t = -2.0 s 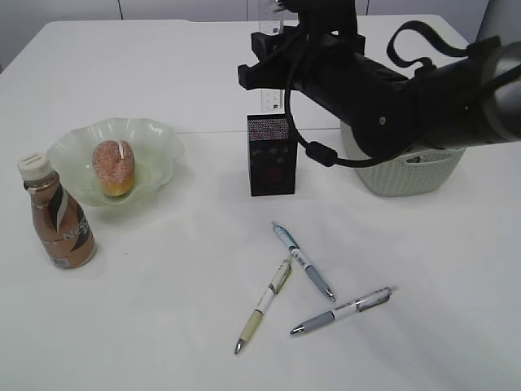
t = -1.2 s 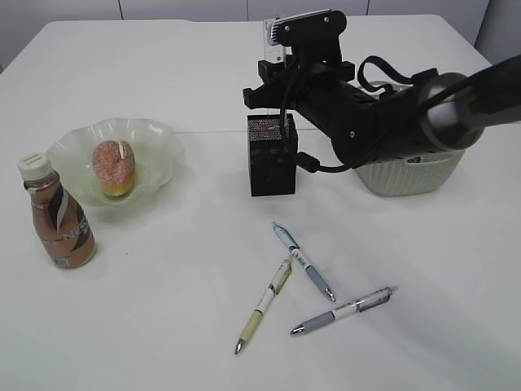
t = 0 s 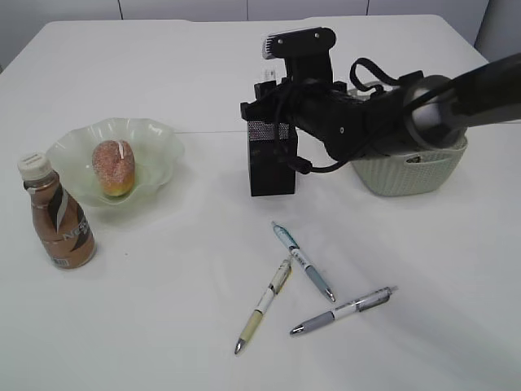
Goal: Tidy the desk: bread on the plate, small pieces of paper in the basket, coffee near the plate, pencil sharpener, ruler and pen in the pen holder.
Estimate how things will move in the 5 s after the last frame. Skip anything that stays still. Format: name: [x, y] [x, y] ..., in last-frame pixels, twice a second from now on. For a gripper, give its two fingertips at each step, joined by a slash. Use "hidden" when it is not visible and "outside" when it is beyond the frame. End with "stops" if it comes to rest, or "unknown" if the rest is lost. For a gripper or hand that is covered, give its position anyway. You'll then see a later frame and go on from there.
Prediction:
clear plastic ruler: [273, 122] [273, 139] stops
robot's right gripper: [259, 94]/[283, 89] [247, 70]/[272, 66] [258, 70]/[286, 64] [313, 147]/[345, 142] [325, 191]/[362, 195] [339, 247]/[377, 249] [309, 207]/[335, 198] [286, 223]/[311, 216] [281, 239]/[305, 232] [269, 232]/[292, 222] [274, 231]/[296, 220]

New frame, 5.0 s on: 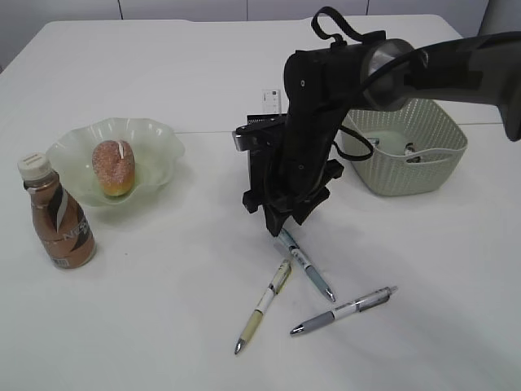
blue and white pen: [304, 261] [304, 261] [304, 261] [306, 263] [309, 264] [311, 263] [310, 252] [312, 236] [315, 220] [317, 205] [309, 161]
robot's right gripper: [274, 231]/[296, 220] [276, 238]/[298, 228] [279, 250]/[301, 240] [284, 253]/[305, 242] [292, 252]/[300, 248] [297, 256]/[303, 253] [296, 245]/[302, 242] [294, 217]/[300, 214] [294, 195]/[301, 193] [305, 197]/[312, 195] [297, 150]/[304, 148]

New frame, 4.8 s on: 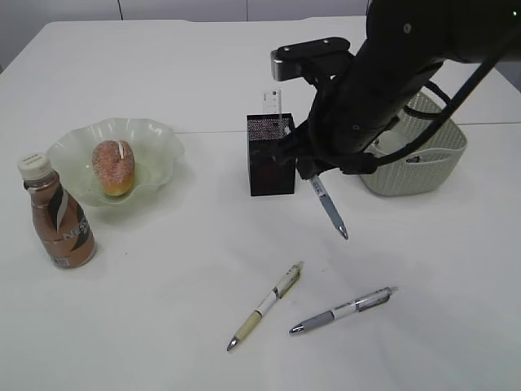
blue and white pen: [317, 182] [293, 117] [276, 82] [265, 69] [262, 75] [265, 86] [272, 85] [276, 97] [276, 119] [277, 140] [281, 141]
robot's right gripper: [304, 169]/[311, 167] [279, 100]/[286, 98] [271, 71]/[278, 69] [260, 49]/[267, 47] [258, 69]/[265, 67] [261, 78]/[268, 76] [265, 77]/[272, 75] [272, 76]/[278, 74] [269, 77]/[283, 74] [265, 82]/[286, 77] [272, 65]/[296, 63]

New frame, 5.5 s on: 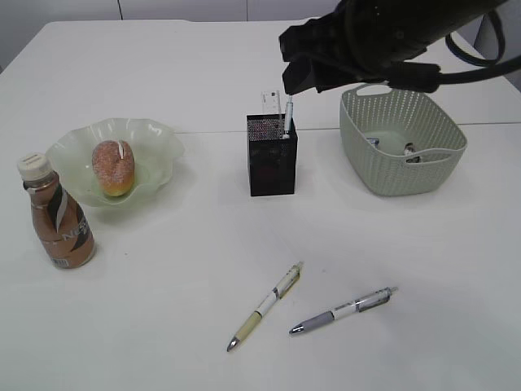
robot's left gripper: outside outside [8, 232]/[34, 245] [96, 202]/[123, 215] [106, 192]/[132, 205] [106, 192]/[132, 205] [106, 192]/[132, 205] [157, 250]/[182, 266] [250, 251]/[275, 268] [263, 268]/[285, 285] [258, 290]/[279, 308]
robot's right gripper: [290, 87]/[317, 85] [395, 162]/[435, 156] [450, 123]/[493, 114] outside outside [446, 144]/[482, 139] outside outside stops

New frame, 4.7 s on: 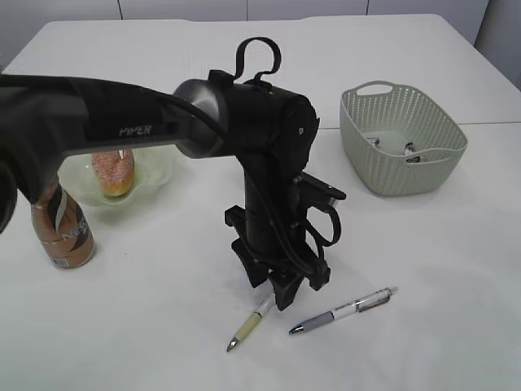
yellow and white pen: [266, 306] [266, 308] [266, 309] [265, 310] [265, 310] [274, 273] [301, 195] [331, 125] [350, 87] [303, 54] [292, 67]
robot's left gripper: [259, 280]/[281, 297] [259, 291]/[279, 308] [260, 302]/[271, 311] [265, 308]/[269, 311] [268, 298]/[272, 301] [275, 260]/[279, 263] [299, 183]/[303, 185] [323, 121]/[328, 123] [345, 88]/[350, 89] [298, 49]/[303, 50] [289, 61]/[294, 62]

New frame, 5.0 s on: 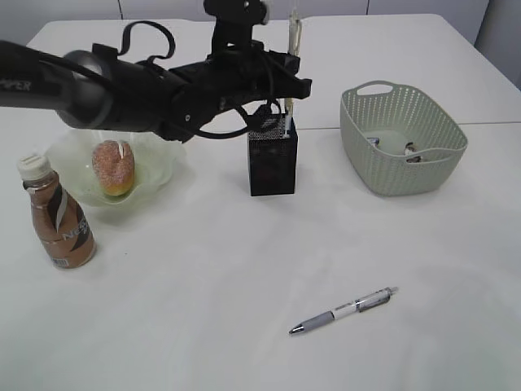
yellow and white pen: [291, 68] [288, 87] [281, 105] [273, 124] [266, 144] hidden hidden [265, 147] hidden hidden [265, 147]
robot's left gripper: [290, 65]/[294, 66] [285, 89]/[289, 90] [283, 94]/[287, 95] [277, 92]/[293, 96] [261, 66]/[281, 73] [278, 132]/[300, 143] [283, 226]/[304, 243] [291, 258]/[309, 277] [342, 278]/[359, 300] [340, 293]/[355, 314] [337, 294]/[351, 314]

